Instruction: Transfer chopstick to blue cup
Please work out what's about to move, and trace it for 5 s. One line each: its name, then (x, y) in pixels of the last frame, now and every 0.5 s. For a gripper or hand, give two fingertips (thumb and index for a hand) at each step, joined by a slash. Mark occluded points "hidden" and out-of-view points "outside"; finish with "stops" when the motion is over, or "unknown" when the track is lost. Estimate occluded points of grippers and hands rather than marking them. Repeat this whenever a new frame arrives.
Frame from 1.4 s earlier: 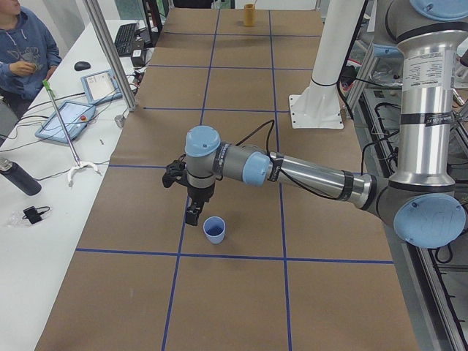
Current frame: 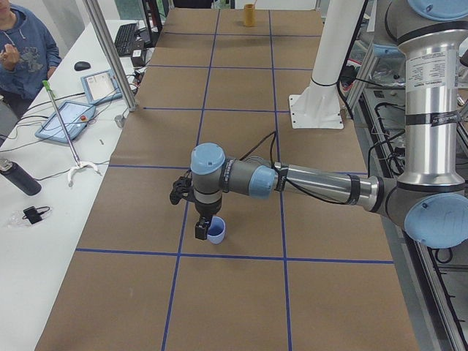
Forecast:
blue cup: (214, 230) (214, 230) (214, 230) (214, 230) (214, 230) (214, 230) hidden hidden hidden hidden (216, 100)
hand on the left: (7, 45)/(14, 48) (15, 50)/(22, 52) (23, 54)/(30, 57) (25, 54)/(32, 56) (19, 49)/(26, 50) (13, 44)/(20, 44) (13, 43)/(15, 44) (14, 43)/(10, 44) (15, 43)/(5, 45) (23, 48)/(22, 51) (29, 52)/(38, 55)
robot's left gripper: (204, 237)/(213, 215) (206, 241)/(215, 219) (206, 245)/(213, 223) (208, 247)/(215, 225) (205, 248)/(211, 226) (207, 249)/(213, 226) (209, 248)/(215, 227) (212, 235)/(213, 230) (197, 171)/(197, 170) (210, 111)/(210, 110) (215, 103)/(215, 103)

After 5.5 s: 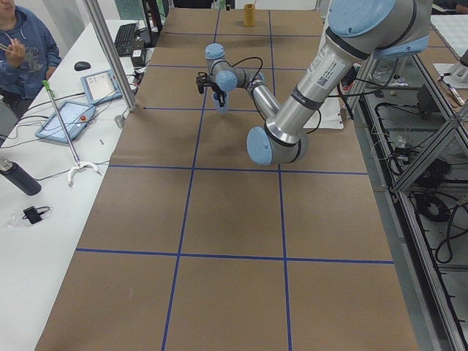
hand on the left: (11, 42)/(17, 41) (25, 49)/(36, 52) (26, 50)/(37, 53) (26, 50)/(36, 53) (24, 49)/(35, 52) (20, 48)/(31, 49) (18, 49)/(29, 49) (23, 53)/(32, 54) (10, 49)/(18, 49) (24, 57)/(32, 60) (24, 57)/(32, 61)
robot's left gripper: (222, 106)/(222, 106) (225, 103)/(225, 102) (225, 104)/(225, 103) (226, 103)/(225, 94) (222, 101)/(220, 88) (216, 107)/(214, 93) stops
robot's right gripper: (229, 11)/(228, 7) (229, 11)/(228, 7) (229, 11)/(228, 7) (229, 11)/(228, 7) (231, 3)/outside (250, 0)/outside (255, 1)/outside (256, 2)/outside stops

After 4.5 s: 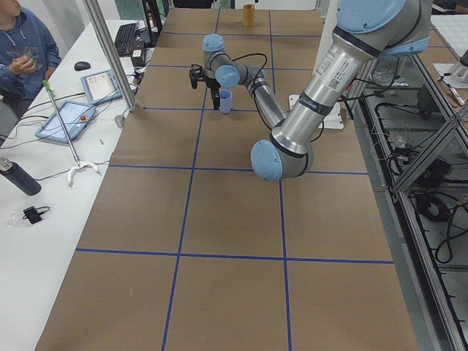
pink chopstick: hidden hidden hidden hidden hidden (219, 9) (220, 34) (222, 56) (225, 65) (228, 74) (230, 88)
hand on the left: (24, 57)/(32, 61) (24, 57)/(32, 61) (25, 56)/(32, 61) (24, 55)/(31, 60) (21, 55)/(27, 58) (19, 54)/(24, 55) (21, 58)/(28, 60) (24, 60)/(31, 63) (21, 58)/(29, 60) (19, 56)/(26, 58) (19, 61)/(25, 65)
robot's left gripper: (216, 109)/(214, 95) (216, 109)/(214, 95) (216, 110)/(214, 95) (217, 110)/(214, 96) (215, 107)/(213, 93) (207, 111)/(206, 96) (193, 131)/(195, 115) (183, 148)/(187, 131) (182, 150)/(186, 133) stops
robot's right gripper: (257, 3)/(258, 2) (256, 1)/(256, 0) outside outside outside outside (225, 18)/(226, 18) (228, 45)/(229, 44) (230, 54)/(231, 54) (232, 62)/(233, 61) (225, 62)/(234, 59)

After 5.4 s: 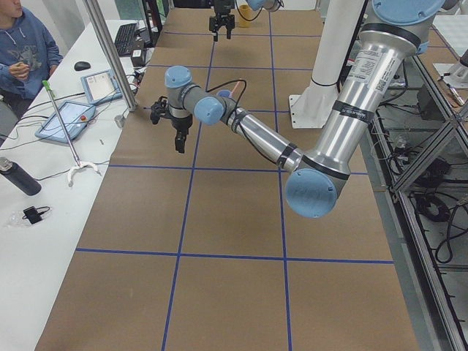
hand on the left: (22, 64)/(29, 67) (26, 62)/(33, 66) (29, 61)/(37, 66) (27, 58)/(35, 61) (19, 51)/(27, 54) (27, 55)/(35, 56) (29, 54)/(36, 56) (31, 53)/(37, 56) (37, 62)/(43, 65) (43, 70)/(48, 74) (45, 74)/(50, 78)
robot's left gripper: (182, 152)/(186, 135) (182, 152)/(186, 135) (179, 156)/(184, 139) (177, 167)/(184, 149) (171, 191)/(183, 172) (179, 201)/(190, 181) (181, 200)/(192, 180) (180, 198)/(192, 178) (180, 184)/(193, 165) stops
robot's right gripper: (217, 43)/(229, 41) (216, 30)/(225, 26) (221, 13)/(223, 7) (222, 7)/(222, 0) (222, 8)/(222, 3) stops

